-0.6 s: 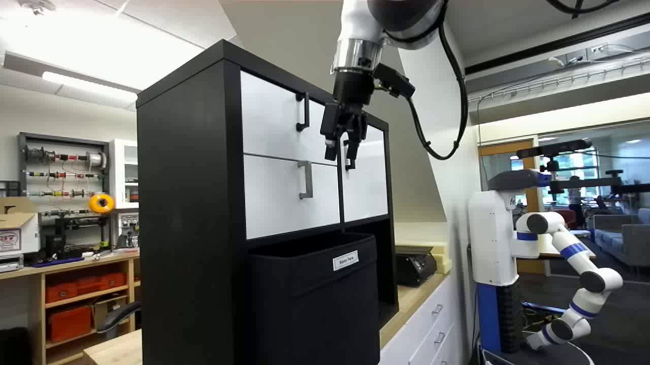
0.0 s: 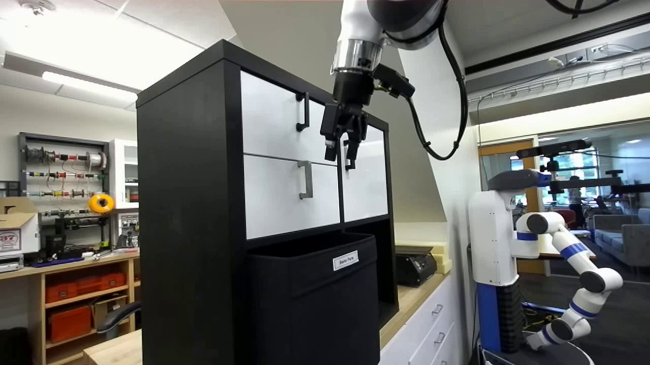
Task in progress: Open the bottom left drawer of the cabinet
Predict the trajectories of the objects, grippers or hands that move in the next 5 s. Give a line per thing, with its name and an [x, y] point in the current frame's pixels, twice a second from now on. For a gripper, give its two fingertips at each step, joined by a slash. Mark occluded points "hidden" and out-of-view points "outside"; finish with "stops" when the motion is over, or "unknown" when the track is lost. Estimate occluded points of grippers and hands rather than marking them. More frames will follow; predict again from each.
gripper: [350, 160]/[331, 161] [350, 160]/[331, 161] [348, 160]/[328, 161] [336, 164]/[314, 166] [327, 171]/[305, 172] [321, 178]/[298, 179] [314, 182]/[300, 183] [308, 181]/[304, 182] [308, 181]/[304, 182] [312, 181]/[309, 181] [318, 180]/[314, 180]

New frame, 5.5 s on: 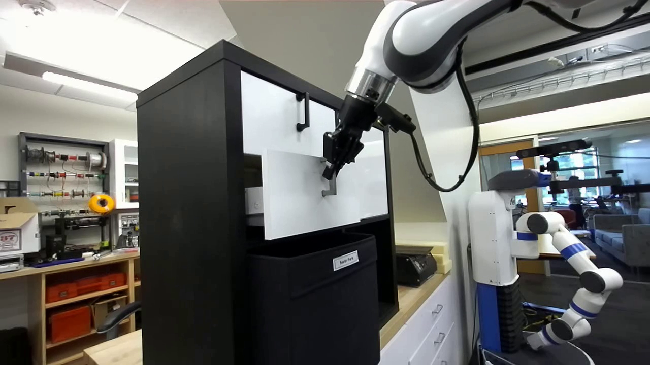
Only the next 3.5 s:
white drawer with gray handle: [307, 195] [316, 195] [326, 194] [336, 194] stops
gripper: [330, 178]/[327, 178] [347, 177]/[344, 177] [362, 176]/[359, 175] [377, 174]/[374, 174] [388, 180]/[384, 180] [427, 218]/[415, 222] [437, 213]/[423, 217] [435, 200]/[426, 202]

